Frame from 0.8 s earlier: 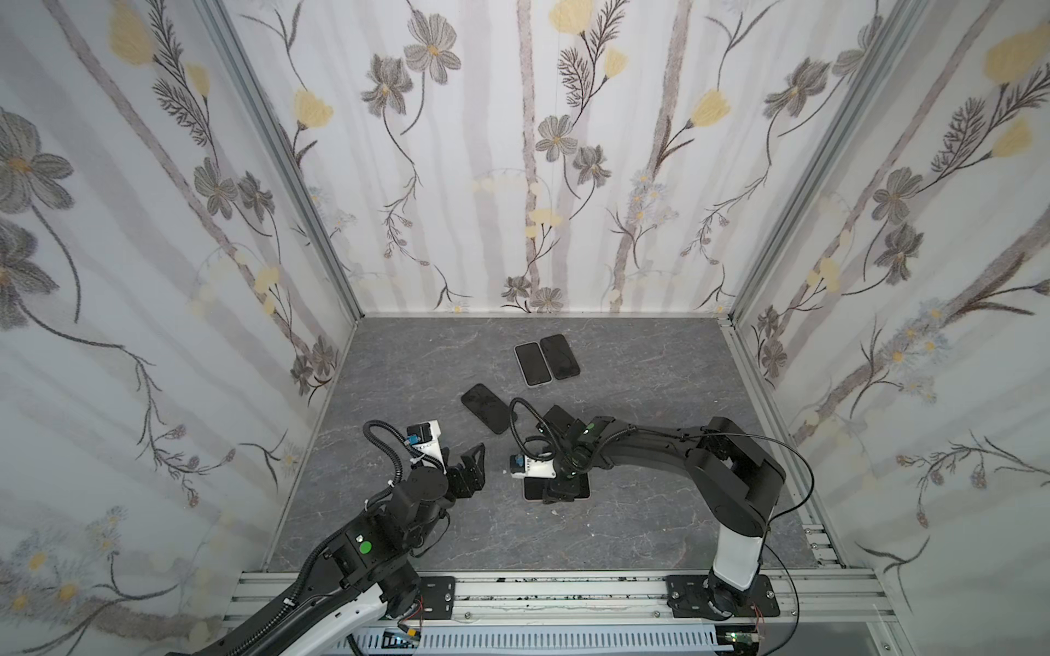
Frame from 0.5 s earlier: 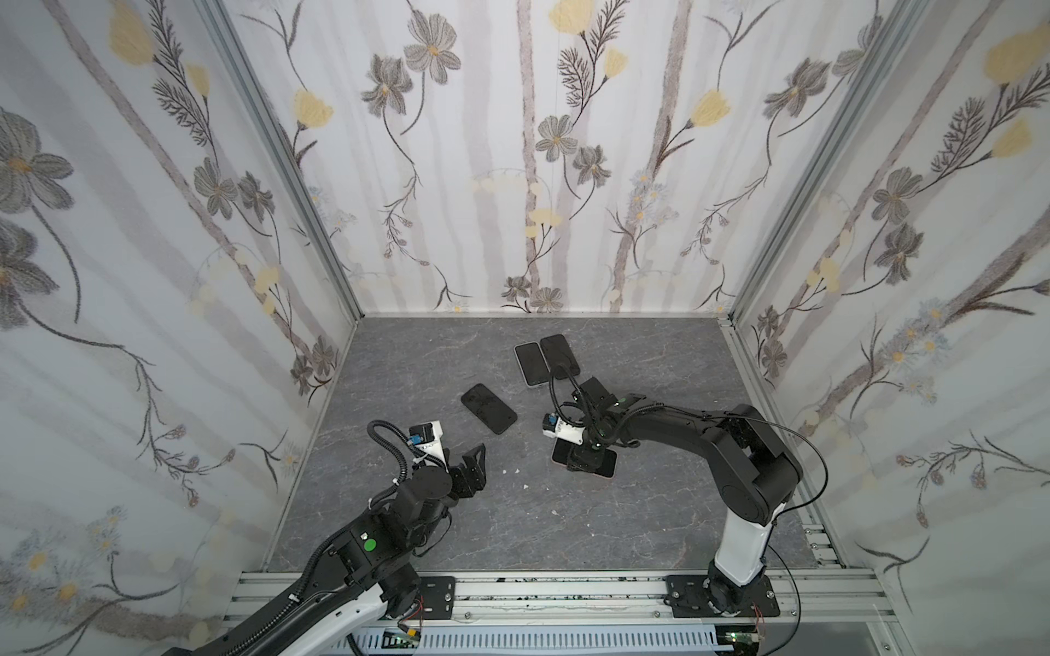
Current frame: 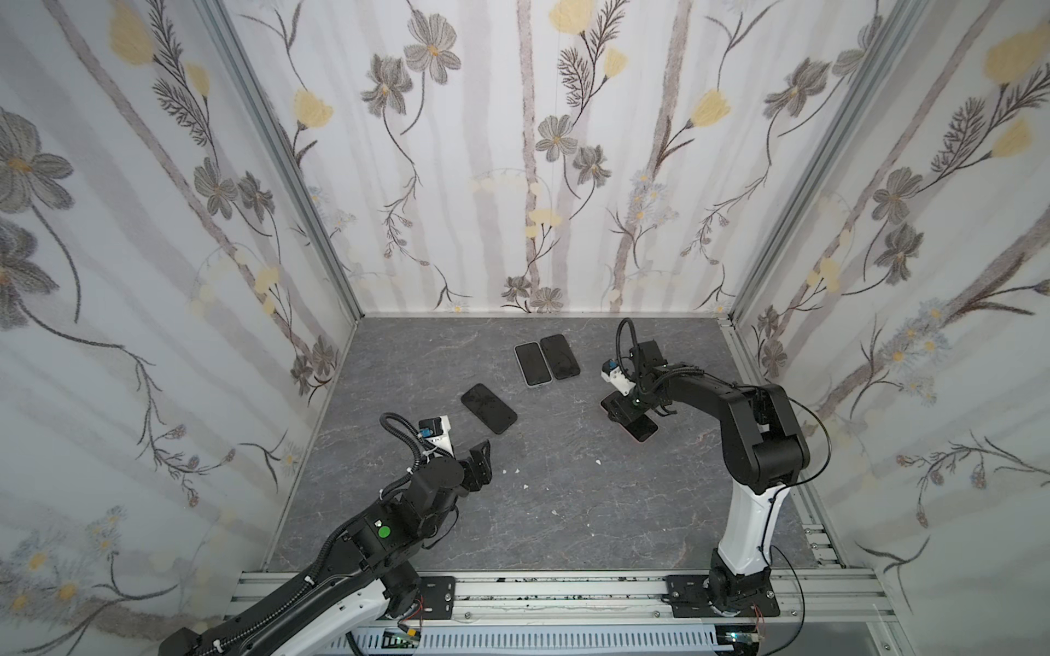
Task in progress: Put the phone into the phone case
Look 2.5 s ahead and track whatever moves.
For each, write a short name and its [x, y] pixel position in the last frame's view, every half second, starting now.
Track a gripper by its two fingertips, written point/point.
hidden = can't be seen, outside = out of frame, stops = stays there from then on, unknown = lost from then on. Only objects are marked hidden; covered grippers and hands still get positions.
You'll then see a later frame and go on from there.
left gripper: [471, 448]/[489, 440] [468, 428]/[487, 421] [418, 401]/[446, 397] [392, 407]/[424, 405] [399, 390]/[435, 392] [393, 390]/[428, 390]
right gripper: [620, 421]/[640, 408] [623, 402]/[646, 389] [637, 395]/[647, 373] [656, 413]/[680, 404] [664, 410]/[697, 407] [675, 398]/[708, 400]

